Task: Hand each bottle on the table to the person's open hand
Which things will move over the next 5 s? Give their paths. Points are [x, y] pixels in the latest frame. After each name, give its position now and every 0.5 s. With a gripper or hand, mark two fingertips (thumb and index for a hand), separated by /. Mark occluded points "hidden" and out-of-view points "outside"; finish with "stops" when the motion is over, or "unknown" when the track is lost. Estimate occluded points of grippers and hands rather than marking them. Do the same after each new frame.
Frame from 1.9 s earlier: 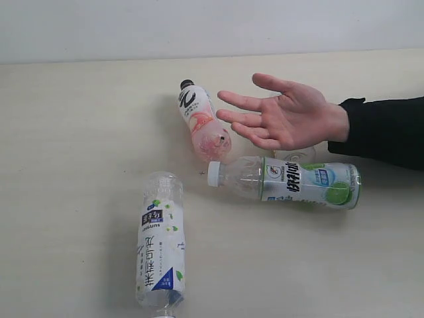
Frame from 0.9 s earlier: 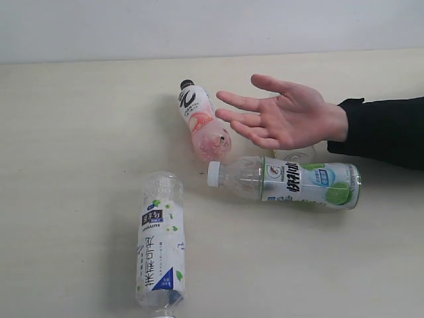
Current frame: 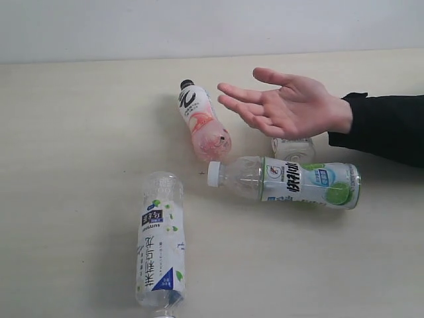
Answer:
clear Suntory tea bottle with white and blue label: [161, 246] [161, 246] [161, 246] [161, 246] [161, 246] [161, 246] [161, 246] [165, 248] [170, 249] [177, 243] [192, 208]
robot's right gripper: outside [314, 189]/[315, 189] [318, 240]/[321, 239] [240, 243]/[266, 233] [176, 230]/[217, 208] [140, 250]/[193, 221] [134, 257]/[186, 231] [129, 256]/[181, 233] [138, 264]/[188, 237] [156, 276]/[199, 240] [161, 275]/[198, 244]

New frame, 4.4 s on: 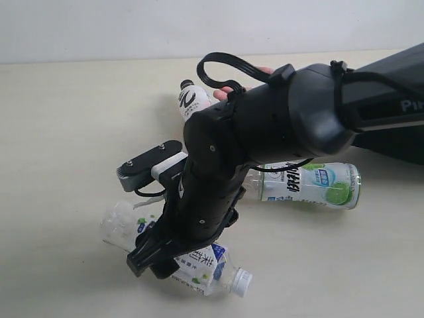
clear Suntory tea bottle with white and blue label: [174, 250] [189, 215] [204, 180] [243, 137] [299, 89] [287, 99] [285, 98] [284, 88] [277, 69] hidden hidden
person's hand: [255, 69]/[217, 85] [256, 68]/[218, 83] [257, 68]/[220, 81] [259, 66]/[221, 79] [262, 64]/[224, 76] [267, 62]/[229, 73] [272, 59]/[230, 73] [281, 54]/[227, 75] [276, 43]/[221, 80] outside outside
robot's right gripper: [154, 275]/[199, 239] [161, 275]/[198, 244] [158, 245]/[197, 210] [261, 86]/[306, 71] [274, 98]/[316, 89] [264, 107]/[306, 100] [262, 90]/[318, 81] [304, 8]/outside outside outside outside

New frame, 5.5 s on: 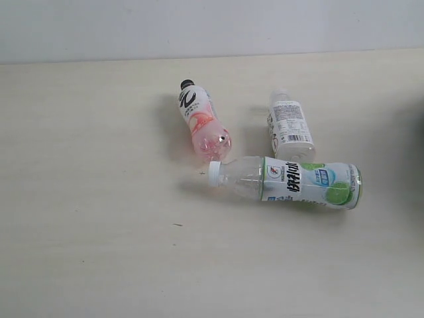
person's hand: outside outside outside outside [295, 5]/[256, 8] [265, 29]/[221, 46] [255, 40]/[210, 63] [255, 46]/[210, 65] stops
robot's right gripper: outside outside outside outside outside outside [371, 179]/[386, 174] [290, 152]/[334, 146] [298, 169]/[325, 138] [315, 179]/[317, 134] [309, 199]/[308, 157]

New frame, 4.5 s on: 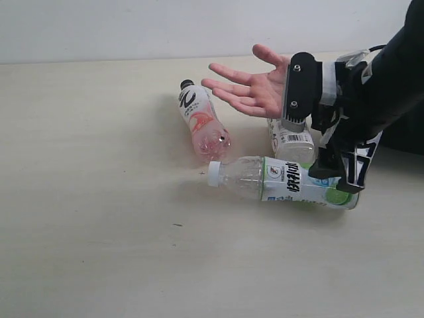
clear bottle with green lime label: [286, 182] [286, 183] [286, 184] [287, 185] [292, 194] [330, 203] [359, 166] [358, 110] [343, 95] [306, 86] [290, 84]
person's hand: [254, 47]/[209, 66] [254, 46]/[210, 65] [255, 45]/[210, 64] [255, 44]/[211, 64] [255, 44]/[211, 65] [255, 46]/[212, 67] [255, 48]/[213, 66] [256, 51]/[215, 66] [257, 56]/[220, 66] [260, 58]/[225, 64] [265, 58]/[228, 62]
robot's right gripper: [315, 179]/[317, 134] [309, 199]/[308, 157] [306, 213]/[305, 173] [299, 209]/[300, 167] [298, 218]/[299, 181] [336, 242]/[335, 206] [376, 210]/[400, 179] [355, 142]/[385, 113] [333, 129]/[366, 105] [282, 105]/[314, 88] [265, 108]/[297, 96]

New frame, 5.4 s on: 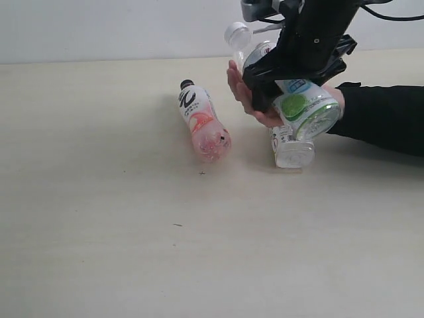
person's hand: [268, 57]/[231, 62] [289, 61]/[231, 56] outside outside outside outside outside [287, 9]/[240, 13] [254, 37]/[207, 55] [250, 41]/[207, 56] [249, 47]/[208, 52]
robot's right gripper: [258, 113]/[303, 96] [263, 80]/[316, 59] outside outside outside outside outside outside outside outside outside

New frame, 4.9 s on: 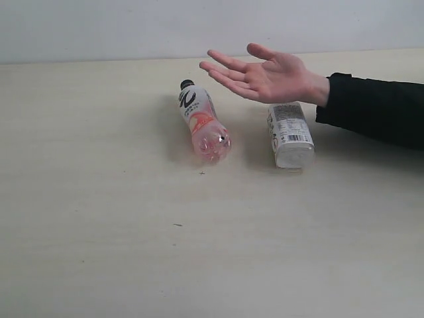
square clear bottle with white floral label: [290, 131] [290, 131] [290, 131] [290, 131] [290, 131] [290, 131] [291, 132] [307, 134] [341, 153] [370, 162] [374, 123]
person's hand: [248, 47]/[208, 52] [249, 44]/[209, 50] [249, 44]/[209, 49] [249, 46]/[209, 50] [248, 48]/[209, 51] [247, 51]/[208, 55] [246, 56]/[208, 61] [247, 54]/[209, 56] [249, 44]/[212, 46] [249, 43]/[213, 44] [251, 46]/[214, 46]
robot's right gripper: outside outside [405, 137]/[405, 137] [313, 144]/[341, 137] [258, 137]/[311, 128] [262, 144]/[312, 137] [269, 143]/[302, 138] [289, 145]/[325, 137] [320, 162]/[361, 149] [364, 175]/[409, 157] [368, 136]/[416, 120]

